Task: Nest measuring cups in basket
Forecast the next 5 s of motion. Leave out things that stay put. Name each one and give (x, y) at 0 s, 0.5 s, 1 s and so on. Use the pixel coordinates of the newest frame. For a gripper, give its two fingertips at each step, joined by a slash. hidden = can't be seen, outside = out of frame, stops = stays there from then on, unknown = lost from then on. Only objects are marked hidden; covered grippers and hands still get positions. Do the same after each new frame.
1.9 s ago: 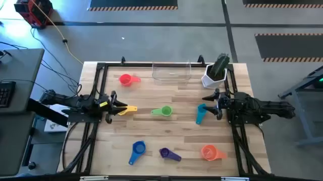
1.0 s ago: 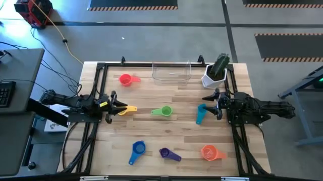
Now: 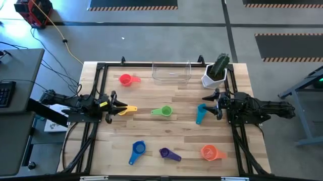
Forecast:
robot's left gripper: (127, 106)/(127, 109) (127, 106)/(127, 109) (127, 105)/(127, 106) (127, 97)/(127, 99) (126, 96)/(126, 98) (122, 86)/(122, 88) (117, 76)/(119, 79) (124, 78)/(127, 81) (126, 80)/(129, 83) stops
robot's right gripper: (202, 107)/(202, 99) (202, 107)/(202, 99) (202, 107)/(202, 99) (202, 107)/(202, 99) (202, 107)/(202, 99) (202, 107)/(202, 99) (208, 96)/(205, 91) (220, 82)/(215, 79) (220, 80)/(216, 77) (217, 81)/(214, 79) (214, 83)/(211, 81)

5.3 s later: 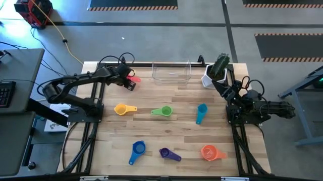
red measuring cup: (129, 80) (129, 80) (128, 80) (133, 83) (142, 87) (153, 87) (155, 91) (157, 102) (160, 112) (161, 118) (163, 125)
robot's left gripper: (126, 82)/(129, 83) (126, 82)/(128, 84) (127, 83)/(127, 83) (133, 89)/(133, 89) (140, 93)/(140, 93) (149, 92)/(149, 92) (150, 95)/(150, 96) (152, 106)/(152, 106) (157, 119)/(157, 119) (157, 127)/(157, 127) (157, 128)/(157, 128)
robot's right gripper: (214, 83)/(211, 81) (214, 83)/(211, 81) (213, 83)/(211, 81) (213, 83)/(211, 81) (214, 82)/(211, 81) (220, 83)/(214, 80) (207, 84)/(204, 81) (191, 93)/(192, 91) (182, 102)/(186, 102) (176, 113)/(181, 114) (167, 113)/(171, 114)

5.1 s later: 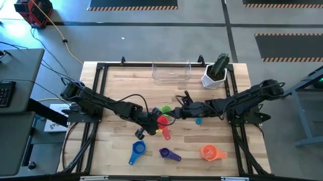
red measuring cup: (163, 126) (163, 125) (164, 125) (164, 124) (165, 124) (166, 123) (168, 123) (178, 129) (194, 141) (209, 152) (214, 154)
robot's left gripper: (157, 128)/(157, 128) (157, 128)/(157, 128) (158, 127)/(158, 127) (158, 125)/(158, 126) (160, 125)/(159, 125) (161, 125)/(159, 127) (164, 121)/(162, 125) (164, 120)/(163, 124) (165, 119)/(164, 123) (167, 112)/(166, 117) (168, 110)/(168, 114)
robot's right gripper: (166, 112)/(170, 112) (164, 114)/(171, 112) (164, 118)/(171, 116) (165, 118)/(169, 117) (167, 117)/(168, 117) (169, 118)/(169, 118) (171, 118)/(171, 118) (175, 122)/(175, 122) (195, 134)/(195, 134) (208, 147)/(208, 147) (212, 147)/(212, 147)

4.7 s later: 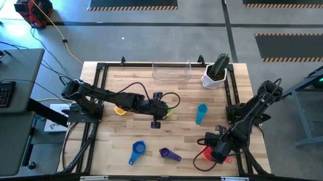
robot's left gripper: (168, 110)/(168, 114) (168, 110)/(168, 114) (168, 110)/(168, 114) (168, 110)/(168, 114) (168, 110)/(168, 114) (168, 110)/(168, 114) (168, 110)/(168, 114) (168, 110)/(168, 114) (164, 110)/(164, 114) (147, 110)/(148, 114) (131, 125)/(133, 129)
robot's right gripper: (212, 147)/(212, 147) (210, 146)/(210, 146) (209, 145)/(209, 145) (209, 147)/(209, 147) (209, 147)/(209, 147) (209, 146)/(209, 146) (209, 145)/(209, 145) (209, 147)/(209, 144) (205, 143)/(206, 140) (200, 137)/(201, 134) (194, 134)/(195, 132)

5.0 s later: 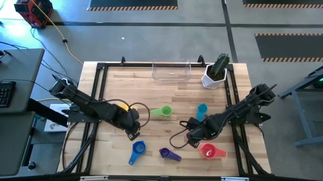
dark blue measuring cup: (137, 151) (137, 151) (137, 151) (138, 152) (148, 150) (155, 136) (156, 131) (152, 132) stops
robot's left gripper: (131, 125)/(133, 129) (133, 136)/(135, 139) (135, 141)/(137, 144) (138, 144)/(139, 145) (149, 141)/(149, 141) (158, 125)/(159, 125) (153, 122)/(153, 122) (152, 125)/(152, 125) stops
robot's right gripper: (194, 134)/(195, 132) (190, 134)/(191, 132) (189, 136)/(190, 134) (188, 136)/(189, 134) (186, 137)/(188, 136) (176, 132)/(177, 131) (174, 125)/(175, 124) stops

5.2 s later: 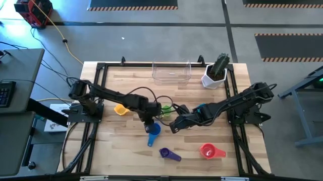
dark blue measuring cup: (153, 133) (153, 133) (153, 133) (153, 133) (153, 133) (153, 133) (155, 133) (156, 134) (161, 134) (171, 133) (180, 131)
robot's left gripper: (151, 124)/(152, 126) (144, 115)/(145, 117) (133, 104)/(133, 107) (129, 100)/(130, 102) (126, 100)/(127, 103) stops
robot's right gripper: (173, 125)/(175, 124) (163, 121)/(164, 120) (151, 111)/(152, 110) (153, 112)/(154, 111) (155, 124)/(156, 123) (157, 129)/(160, 127) (158, 129)/(163, 127) (160, 128)/(161, 128) (163, 127)/(163, 127) (172, 125)/(172, 125) (187, 121)/(187, 121)

